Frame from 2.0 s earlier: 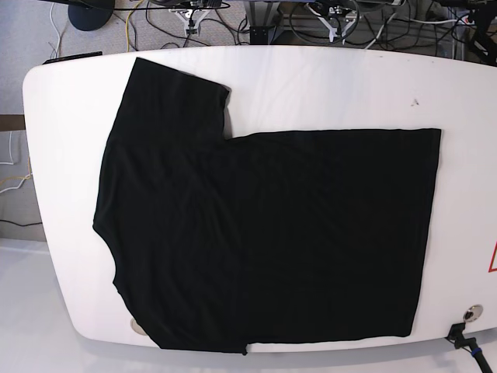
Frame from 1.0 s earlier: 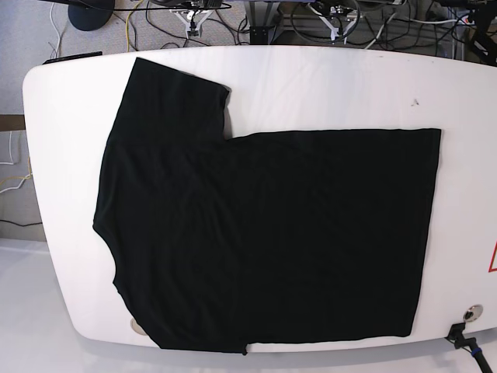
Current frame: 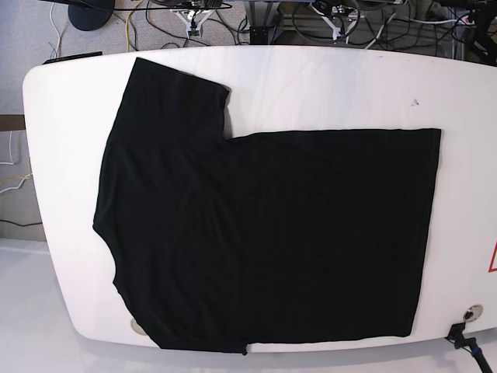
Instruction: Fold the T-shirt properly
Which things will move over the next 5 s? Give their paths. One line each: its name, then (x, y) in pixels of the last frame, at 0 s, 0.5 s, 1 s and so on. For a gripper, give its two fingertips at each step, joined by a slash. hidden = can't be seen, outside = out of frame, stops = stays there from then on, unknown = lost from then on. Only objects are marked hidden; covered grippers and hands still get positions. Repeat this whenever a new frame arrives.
robot's left gripper: (332, 16)/(332, 16) (333, 13)/(333, 13) (334, 12)/(333, 12) (334, 12)/(334, 12) (335, 11)/(335, 11) (335, 12)/(335, 12) (335, 12)/(335, 12) (333, 13)/(333, 13) (341, 3)/(340, 3) outside (372, 12)/(372, 12)
robot's right gripper: (202, 8)/(201, 8) (203, 8)/(202, 8) (200, 4)/(200, 4) (200, 1)/(200, 1) (200, 1)/(200, 1) (201, 1)/(200, 1) (201, 1)/(200, 1) outside outside outside outside

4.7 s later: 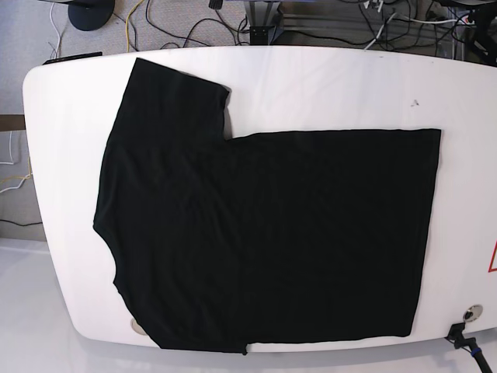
robot's left gripper: outside (371, 7)/(371, 7) (397, 68)/(394, 67) (408, 91)/(393, 86) (409, 96)/(394, 90) (416, 112)/(400, 107) (416, 112)/(401, 107) (416, 114)/(401, 109) (417, 117)/(402, 112) (417, 126)/(402, 121) (417, 124)/(402, 119)
robot's right gripper: outside outside (96, 49)/(95, 49) (91, 96)/(78, 94) (109, 107)/(95, 104) (116, 117)/(103, 114) (135, 114)/(124, 111) (152, 107)/(142, 105) (150, 110)/(140, 107) (141, 110)/(130, 108) (133, 121)/(122, 118)

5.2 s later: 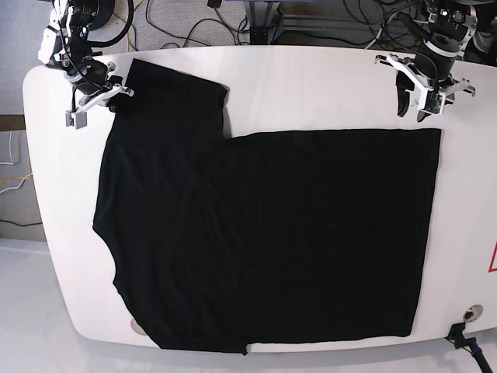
robot's left gripper: (417, 123)/(401, 118) (412, 97)/(397, 93) (425, 115)/(410, 112) (440, 127)/(406, 116) (441, 131)/(406, 121) (441, 132)/(406, 121) (441, 132)/(406, 121) (449, 139)/(415, 131) (455, 136)/(426, 136) (446, 142)/(421, 145) (431, 149)/(405, 150)
robot's right gripper: (124, 117)/(123, 117) (130, 114)/(129, 114) (120, 120)/(120, 120) (117, 125)/(103, 118) (124, 89)/(110, 81) (146, 90)/(134, 83) (160, 93)/(148, 87) (148, 86)/(148, 86) (147, 86)/(147, 86) (148, 88)/(147, 88) (147, 91)/(147, 91)

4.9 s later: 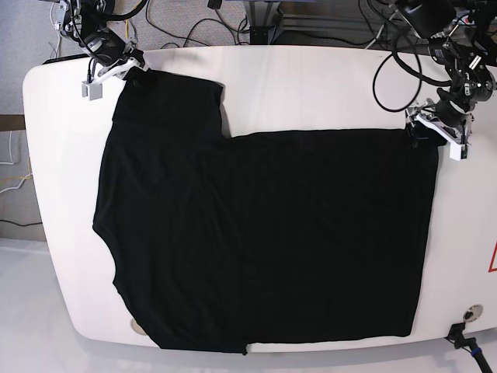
black T-shirt: (253, 221) (253, 221) (253, 221) (264, 205) (271, 206) (271, 225) (271, 233) stops
robot's left gripper: (434, 148)/(408, 149) (425, 148)/(411, 149) (417, 144)/(417, 144) (426, 102)/(426, 102) (433, 138)/(433, 138) (429, 175)/(429, 175) (431, 205)/(431, 205) (419, 209)/(418, 209) (455, 233)/(440, 237) (468, 215)/(445, 211) (434, 207)/(409, 198)
robot's right gripper: (147, 91)/(147, 91) (148, 91)/(147, 91) (148, 92)/(147, 91) (151, 65)/(151, 65) (128, 109)/(128, 109) (116, 169)/(115, 169) (123, 213)/(123, 213) (133, 233)/(133, 232) (155, 271)/(141, 260) (116, 225)/(93, 221) (108, 186)/(83, 187)

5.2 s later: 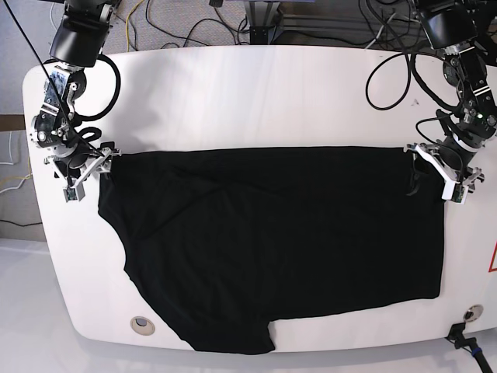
black T-shirt: (271, 235) (271, 235) (270, 234) (270, 234) (270, 232) (269, 231) (267, 216) (264, 181) (265, 174) (265, 168) (264, 165)
robot's left gripper: (434, 206)/(410, 197) (434, 203)/(410, 195) (437, 193)/(414, 188) (438, 184)/(416, 181) (449, 172)/(428, 169) (433, 167)/(431, 167) (407, 143)/(406, 143) (411, 106)/(409, 105) (426, 104)/(424, 103) (443, 110)/(421, 99) (467, 149)/(442, 137)
robot's right gripper: (111, 183)/(86, 184) (113, 176)/(93, 175) (110, 175)/(108, 175) (110, 174)/(108, 174) (113, 175)/(111, 175) (113, 175)/(111, 175) (106, 143)/(104, 143) (108, 97)/(106, 98) (107, 93)/(105, 93) (107, 90)/(91, 92) (100, 116)/(76, 121)

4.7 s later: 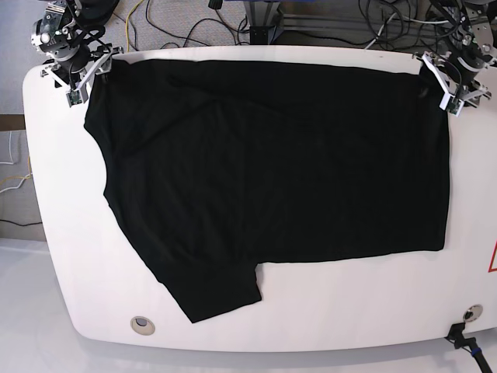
robot's left gripper: (446, 116)/(422, 104) (468, 161)/(442, 149) (457, 183)/(431, 172) (456, 237)/(433, 232) (448, 244)/(427, 243) (449, 237)/(428, 236) (449, 237)/(428, 236) (454, 223)/(433, 221) stops
robot's right gripper: (106, 87)/(84, 91) (99, 131)/(75, 136) (105, 147)/(82, 151) (128, 222)/(106, 224) (142, 263)/(122, 261) (138, 253)/(118, 252) (147, 239)/(127, 237) (157, 249)/(138, 247) (155, 259)/(139, 258) (140, 245)/(114, 243) (155, 244)/(130, 242)

